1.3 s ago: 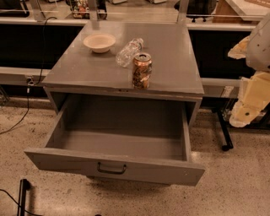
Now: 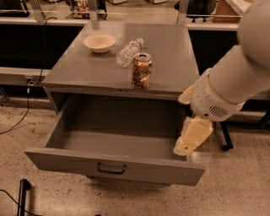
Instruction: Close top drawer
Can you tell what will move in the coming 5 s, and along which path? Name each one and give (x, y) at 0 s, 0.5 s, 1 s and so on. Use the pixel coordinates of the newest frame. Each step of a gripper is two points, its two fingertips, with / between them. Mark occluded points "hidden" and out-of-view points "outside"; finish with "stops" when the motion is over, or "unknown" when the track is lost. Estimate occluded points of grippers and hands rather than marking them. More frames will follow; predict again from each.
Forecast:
grey top drawer with black handle: (119, 135) (119, 135) (119, 135) (119, 135) (119, 135) (119, 135) (119, 134) (120, 127) (121, 120) (122, 113) (124, 107)
robot gripper with yellow fingers: (179, 100)/(177, 152) (164, 129)/(163, 149) (157, 149)/(156, 157) (153, 164)/(152, 170) (149, 177)/(148, 182) (148, 179)/(147, 184) (147, 174)/(146, 179) (144, 165)/(144, 170) (143, 155)/(143, 160) (144, 147)/(143, 151) (145, 140)/(144, 144)

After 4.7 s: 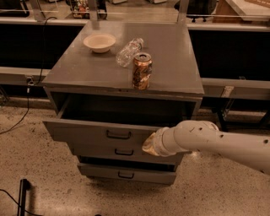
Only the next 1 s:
grey top drawer with black handle: (123, 111) (124, 105) (125, 101)
robot gripper with yellow fingers: (144, 145)/(143, 149) (146, 138)/(145, 142) (149, 132)/(148, 136)

